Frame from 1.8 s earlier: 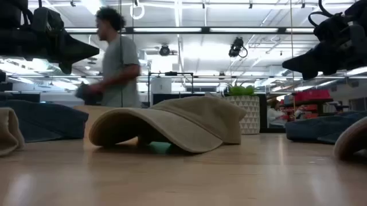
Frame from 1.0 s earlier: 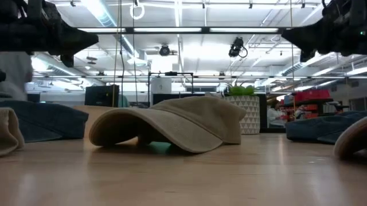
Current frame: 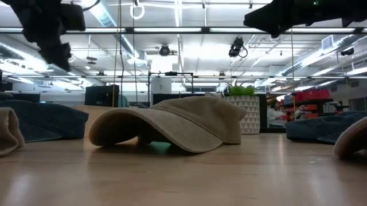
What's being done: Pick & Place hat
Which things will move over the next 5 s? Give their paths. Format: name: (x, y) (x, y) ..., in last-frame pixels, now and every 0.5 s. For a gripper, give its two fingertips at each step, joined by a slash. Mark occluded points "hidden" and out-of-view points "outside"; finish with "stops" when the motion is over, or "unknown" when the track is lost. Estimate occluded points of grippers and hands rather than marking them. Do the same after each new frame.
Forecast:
blue baseball cap: (36, 121) (36, 121) (34, 123) (49, 98) (116, 48) (104, 90) (98, 118) hidden hidden hidden hidden
robot's left gripper: (67, 74)/(63, 66) (43, 101)/(37, 97) (37, 123)/(32, 123) (62, 82)/(62, 82) (126, 37)/(126, 36) (111, 81)/(111, 81) (103, 106)/(104, 106) (108, 106)/(114, 107) (112, 83)/(119, 83) (140, 57)/(144, 54) (140, 56)/(145, 53)
robot's right gripper: (244, 19)/(243, 24) (241, 26)/(240, 30) (241, 28)/(240, 32) (241, 29)/(240, 33) (241, 28)/(240, 32) (241, 29)/(240, 34) (242, 35)/(241, 39) (244, 38)/(242, 42) (248, 36)/(244, 43) (274, 54)/(267, 62) (352, 90)/(338, 96)

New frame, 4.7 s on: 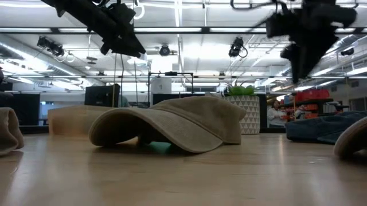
blue baseball cap: (333, 128) (329, 128) (326, 129) (302, 118) (246, 89) (220, 96) (201, 101) (194, 98) (184, 87) (149, 70) (107, 78)
tan baseball cap: (168, 124) (168, 124) (168, 124) (168, 124) (168, 124) (162, 125) (139, 124) (133, 124) (136, 124) stops
tan baseball cap: (358, 139) (359, 140) (359, 140) (357, 140) (349, 139) stops
robot's left gripper: (140, 56)/(145, 53) (140, 56)/(145, 53) (140, 56)/(145, 53) (149, 45)/(151, 40) (162, 8)/(159, 1) (191, 42)/(188, 37) (193, 72)/(191, 66) (187, 81)/(186, 77) (185, 70)/(185, 69) (148, 51)/(148, 50) (95, 74)/(95, 74)
robot's right gripper: (307, 80)/(299, 85) (358, 104)/(344, 106) outside/(354, 131) (332, 110)/(331, 111) (241, 63)/(241, 64) (229, 102)/(229, 102) (205, 89)/(205, 89) (199, 86)/(199, 86) (203, 87)/(201, 86) (205, 70)/(204, 66) (215, 80)/(214, 76)

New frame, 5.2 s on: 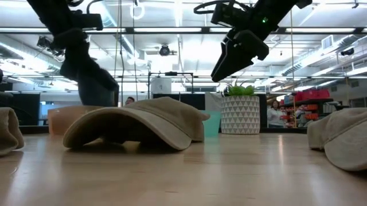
blue baseball cap: (92, 85) (86, 89) (80, 96) (79, 99) (82, 99) (89, 102) stops
tan baseball cap: (137, 124) (137, 124) (137, 124) (137, 124) (137, 124) (137, 124) (137, 124) (137, 124) (131, 125) (140, 115) (169, 82)
orange translucent bin: (94, 121) (94, 121) (94, 121) (94, 121) (94, 121) (103, 121) (105, 121) stops
robot's left gripper: (97, 73)/(97, 73) (98, 78)/(98, 78) (86, 90)/(85, 93) (92, 69)/(90, 66) (68, 99)/(68, 99) (74, 108)/(74, 108) (94, 78)/(94, 78) (123, 62)/(123, 62) (147, 44)/(148, 41) (143, 45)/(143, 42) (141, 48)/(141, 45)
robot's right gripper: (214, 80)/(212, 76) (214, 80)/(212, 76) (214, 80)/(213, 76) (215, 80)/(212, 77) (213, 78)/(211, 76) (206, 68)/(202, 69) (199, 56)/(195, 61) (183, 76)/(180, 79) (176, 108)/(172, 110) (175, 121)/(175, 121) (199, 37)/(198, 37)

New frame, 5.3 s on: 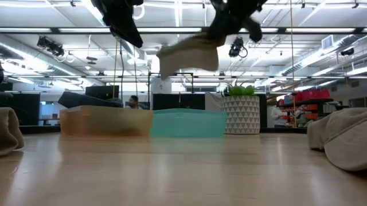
tan baseball cap: (190, 55) (183, 98) (187, 113) (188, 116) (188, 116) (187, 117) (184, 118) stops
robot's left gripper: (141, 47)/(142, 44) (141, 47)/(142, 44) (141, 47)/(142, 44) (144, 50)/(146, 47) (181, 82)/(184, 82) (187, 114)/(191, 113) (182, 107)/(182, 107) (181, 112)/(183, 111) (177, 99)/(184, 97) (165, 77)/(170, 75) (166, 76)/(171, 74)
robot's right gripper: (206, 40)/(206, 40) (196, 82)/(195, 82) (192, 93)/(189, 89) (197, 91)/(194, 86) (236, 48)/(232, 50) (253, 47)/(249, 49) (257, 55)/(252, 57) (256, 55)/(252, 57) (268, 55)/(263, 59) (288, 72)/(283, 77) outside/(358, 88)

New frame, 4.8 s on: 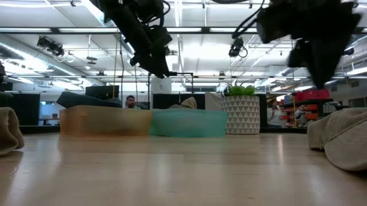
tan baseball cap: (347, 138) (345, 139) (341, 138) (316, 129) (265, 116) (232, 111) (224, 109) (222, 110) (195, 94) (174, 86) (178, 100)
robot's left gripper: (163, 78)/(169, 76) (168, 73)/(173, 72) (168, 73)/(174, 71) (178, 67)/(180, 63) (207, 56)/(206, 50) (219, 81)/(219, 78) (218, 84)/(219, 83) (214, 91)/(214, 91) (192, 65)/(192, 65) (177, 80)/(178, 80) (178, 94)/(178, 94)
robot's right gripper: (329, 79)/(322, 87) outside outside (323, 108)/(322, 108) (246, 94)/(246, 94) (224, 87)/(223, 87) (222, 85)/(222, 85) (225, 87)/(223, 85) (267, 99)/(261, 91) (263, 99)/(258, 92) (262, 99)/(257, 92)

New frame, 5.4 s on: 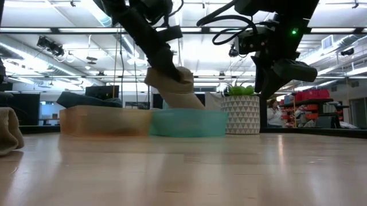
tan baseball cap: (173, 92) (173, 97) (171, 105) stops
tan baseball cap: (8, 132) (8, 132) (8, 132) (8, 132) (8, 132) (8, 133) (20, 131) (91, 100) (140, 83) (153, 85) (156, 85)
robot's left gripper: (179, 78)/(179, 78) (177, 89)/(177, 89) (176, 103)/(177, 105) (151, 75)/(152, 76) (68, 66)/(59, 53) outside outside (103, 85)/(104, 85) (137, 82)/(140, 82) (147, 81)/(149, 81) (152, 79)/(154, 79)
robot's right gripper: (262, 99)/(257, 92) (261, 99)/(256, 92) (254, 100)/(249, 94) (237, 97)/(231, 92) (221, 90)/(214, 85) (217, 88)/(211, 83) (213, 85)/(207, 81) (191, 67)/(188, 63) (194, 74)/(191, 66) (181, 60)/(185, 55) (182, 53)/(186, 50)

